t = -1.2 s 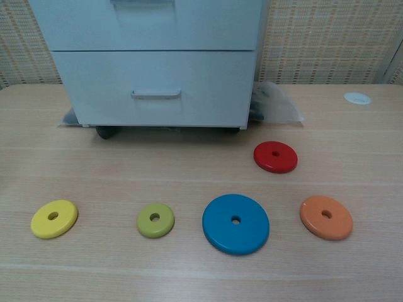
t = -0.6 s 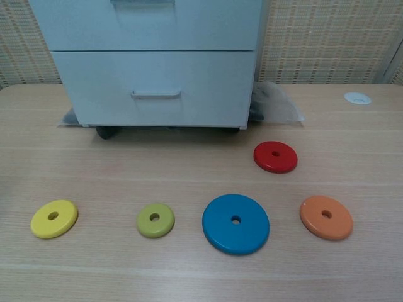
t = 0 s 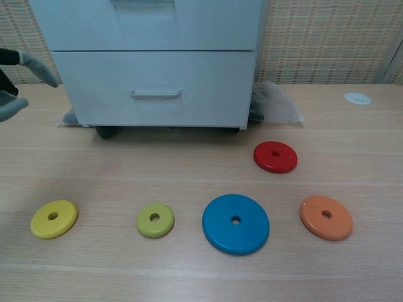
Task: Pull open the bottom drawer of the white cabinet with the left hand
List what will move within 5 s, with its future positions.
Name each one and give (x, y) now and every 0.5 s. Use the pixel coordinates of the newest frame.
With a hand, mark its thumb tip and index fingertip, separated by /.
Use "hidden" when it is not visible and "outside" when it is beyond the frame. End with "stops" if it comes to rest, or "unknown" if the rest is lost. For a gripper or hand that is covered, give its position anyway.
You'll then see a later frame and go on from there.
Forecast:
white drawer with handle: (157, 87) (157, 87) (157, 87) (157, 87) (157, 89) (156, 93) (153, 99) (152, 104) (151, 108) (149, 112) (148, 117)
left robot hand: (28, 102)/(57, 86) (95, 107)/(127, 87) (121, 106)/(148, 89) (128, 108)/(153, 92) (129, 111)/(154, 97) (127, 118)/(152, 104) (119, 129)/(147, 113) (111, 135)/(142, 120) (107, 140)/(140, 127) (103, 147)/(139, 133) (96, 155)/(135, 141)

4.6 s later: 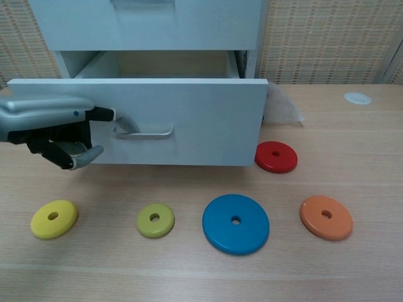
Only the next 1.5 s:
left robot hand: (103, 148)/(139, 135) (94, 156)/(134, 142) (81, 143)/(123, 123) outside

